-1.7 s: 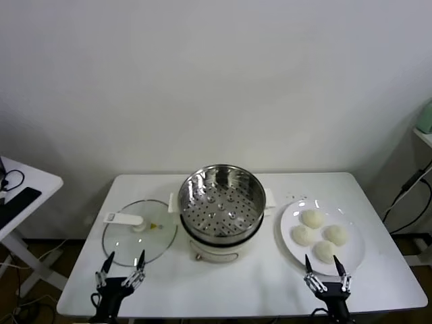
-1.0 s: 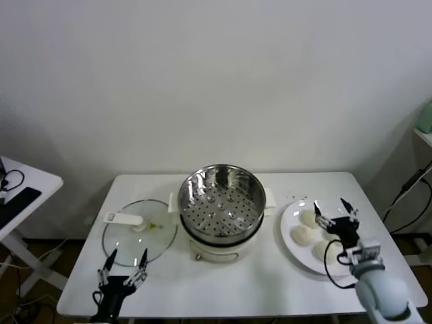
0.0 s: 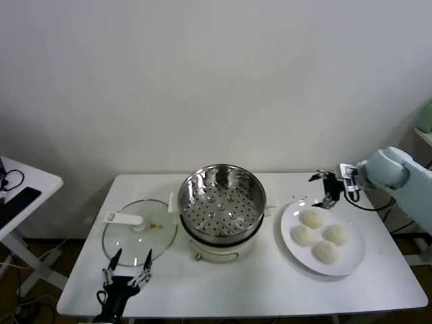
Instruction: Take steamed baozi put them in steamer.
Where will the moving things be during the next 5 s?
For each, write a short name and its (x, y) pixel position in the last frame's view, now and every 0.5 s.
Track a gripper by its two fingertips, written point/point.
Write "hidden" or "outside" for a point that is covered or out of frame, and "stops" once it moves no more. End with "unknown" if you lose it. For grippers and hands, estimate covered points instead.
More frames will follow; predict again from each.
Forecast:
white baozi: (312, 218) (312, 218) (312, 218) (312, 218) (311, 218) (309, 209) (293, 176) (243, 165) (224, 173) (221, 179) (219, 185)
robot's left gripper: (122, 248)/(151, 249) (119, 250)/(148, 250) (118, 254)/(147, 254) stops
robot's right gripper: (311, 187)/(317, 212) (320, 195)/(331, 217) (318, 206)/(328, 226) (313, 206)/(321, 226) (311, 208)/(318, 227) (310, 205)/(317, 220) (283, 160)/(293, 175) (227, 157)/(244, 169) (214, 170)/(232, 177) (213, 179)/(231, 184) (208, 180)/(230, 187)

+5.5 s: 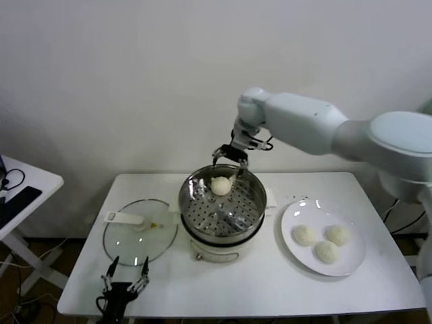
white baozi: (303, 235) (303, 235) (303, 235) (303, 235) (303, 235) (303, 234) (305, 223) (295, 194) (262, 183) (221, 190) (203, 198)
robot's left gripper: (119, 255)/(148, 256) (118, 256)/(147, 257) (118, 260)/(147, 261) (118, 264)/(147, 265) (118, 265)/(147, 266) (117, 264)/(145, 265) (118, 264)/(147, 265) (120, 262)/(149, 263) (123, 259)/(152, 262) (126, 259)/(155, 263) (127, 261)/(155, 265)
robot's right gripper: (221, 162)/(244, 175) (278, 170)/(292, 192) (302, 202)/(311, 225) (303, 217)/(310, 240) (302, 223)/(308, 245) (301, 225)/(307, 245) (304, 215)/(311, 233) (293, 182)/(302, 201) (245, 158)/(254, 178) (205, 177)/(212, 196) (201, 193)/(208, 211)

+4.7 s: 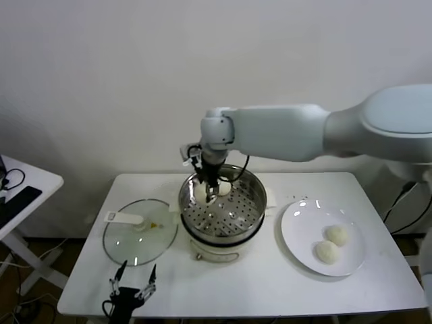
white baozi: (205, 193) (202, 201) (201, 204) stops
white baozi: (327, 252) (327, 252) (327, 252) (327, 252) (327, 252) (327, 252) (327, 252) (324, 245) (308, 212) (278, 195) (237, 208)
robot's left gripper: (127, 260)/(155, 263) (127, 261)/(155, 264) (127, 261)/(155, 265) (126, 262)/(155, 266) (124, 266)/(152, 269) (124, 269)/(152, 273) (125, 270)/(153, 273) (127, 269)/(155, 272) (127, 269)/(155, 272) stops
robot's right gripper: (201, 185)/(208, 204) (199, 193)/(206, 211) (206, 186)/(216, 208) (272, 189)/(285, 211) (315, 218)/(329, 242) (327, 234)/(339, 259) (325, 242)/(335, 267) (327, 243)/(333, 259) (318, 219)/(325, 233) (269, 177)/(283, 189) (229, 202)/(247, 208)

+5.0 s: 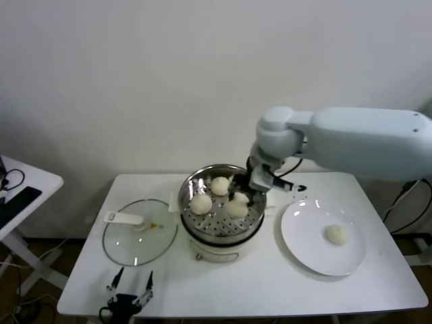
white baozi: (237, 208) (225, 225) (221, 225) stops
white baozi: (336, 235) (336, 235) (336, 235) (336, 235) (336, 235) (336, 235) (336, 235) (336, 235) (335, 230) (315, 194) (276, 173)
robot's right gripper: (229, 202)/(247, 208) (217, 220)/(234, 224) (211, 221)/(233, 227) (233, 197)/(259, 208) (300, 188)/(320, 209) (335, 207)/(348, 231) (341, 219)/(351, 243) (337, 224)/(345, 246) (334, 224)/(340, 240) (315, 189)/(321, 206) (275, 163)/(281, 181)

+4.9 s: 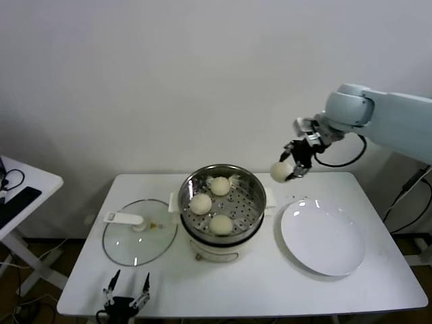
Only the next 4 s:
white baozi: (281, 171) (257, 178) (252, 188) (248, 198) (246, 204) stops
robot's left gripper: (120, 269)/(149, 272) (121, 269)/(149, 272) (120, 270)/(149, 272) (120, 269)/(148, 272) (119, 269)/(147, 272) (117, 268)/(146, 270) (120, 266)/(148, 269) (120, 263)/(149, 266) (119, 260)/(148, 262)
robot's right gripper: (282, 164)/(288, 182) (256, 170)/(263, 188) (247, 190)/(253, 207) (245, 196)/(250, 213) (243, 190)/(250, 213) (246, 161)/(247, 186) (257, 136)/(243, 159) (279, 149)/(255, 164) (316, 204)/(288, 210)

